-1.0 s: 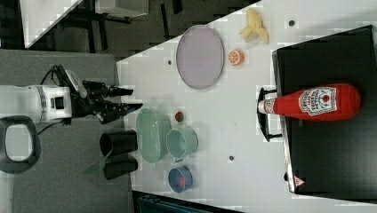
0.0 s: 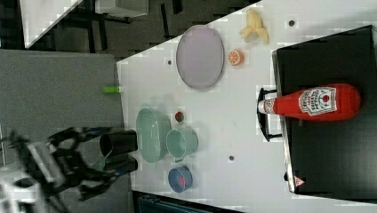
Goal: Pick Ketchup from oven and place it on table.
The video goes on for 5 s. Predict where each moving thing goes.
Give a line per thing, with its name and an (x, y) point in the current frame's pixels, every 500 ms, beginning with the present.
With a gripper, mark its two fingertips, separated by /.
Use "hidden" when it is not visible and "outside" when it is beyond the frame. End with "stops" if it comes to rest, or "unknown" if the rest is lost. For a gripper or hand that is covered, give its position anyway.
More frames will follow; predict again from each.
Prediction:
red plush ketchup bottle: (315, 103) (315, 103) (315, 103) (316, 103) (317, 103) (318, 103) (271, 98) (217, 92) (163, 86) (167, 97) (181, 111)
black two-finger gripper: (112, 129)/(135, 165) (183, 118)/(200, 158) (255, 108)/(266, 151) (297, 100)/(304, 143) (301, 97)/(308, 133) (305, 93)/(312, 123) (260, 89)/(270, 115) (208, 85)/(221, 107) (157, 80)/(173, 99) (162, 92)/(176, 108) (177, 106)/(189, 120)

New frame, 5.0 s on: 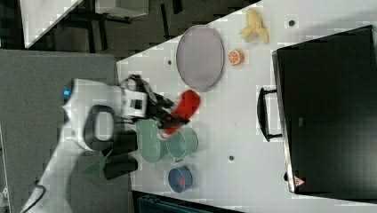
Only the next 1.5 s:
red plush ketchup bottle: (182, 112) (216, 118) (228, 123) (231, 125)
black two-finger gripper: (178, 107)/(190, 121) (213, 114)/(222, 129) (217, 113)/(226, 131) (213, 111)/(221, 131)

